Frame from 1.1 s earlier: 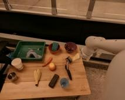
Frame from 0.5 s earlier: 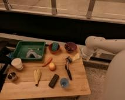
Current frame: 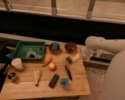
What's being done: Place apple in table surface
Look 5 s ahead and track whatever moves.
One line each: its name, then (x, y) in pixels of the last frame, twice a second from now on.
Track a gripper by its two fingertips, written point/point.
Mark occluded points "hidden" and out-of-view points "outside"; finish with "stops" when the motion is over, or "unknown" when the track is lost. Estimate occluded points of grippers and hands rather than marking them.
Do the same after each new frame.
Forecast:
robot's right gripper: (74, 60)/(86, 60) (74, 60)/(86, 60) (74, 60)/(86, 60) (69, 60)/(81, 58) (57, 61)/(69, 57) (52, 63)/(63, 57) (51, 63)/(62, 58) (49, 64)/(60, 59) (48, 65)/(57, 61) (47, 67)/(56, 62) (48, 68)/(54, 65)

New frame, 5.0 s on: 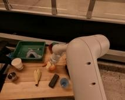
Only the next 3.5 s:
red-yellow apple: (52, 67) (52, 67) (52, 63) (53, 62) (54, 66) stops
robot's right gripper: (48, 68)/(54, 65) (51, 66)/(52, 65) (51, 61)/(52, 60) (52, 60)/(52, 60) (53, 65)/(54, 65) (52, 67)/(56, 65) (50, 67)/(59, 63) (50, 67)/(59, 63)

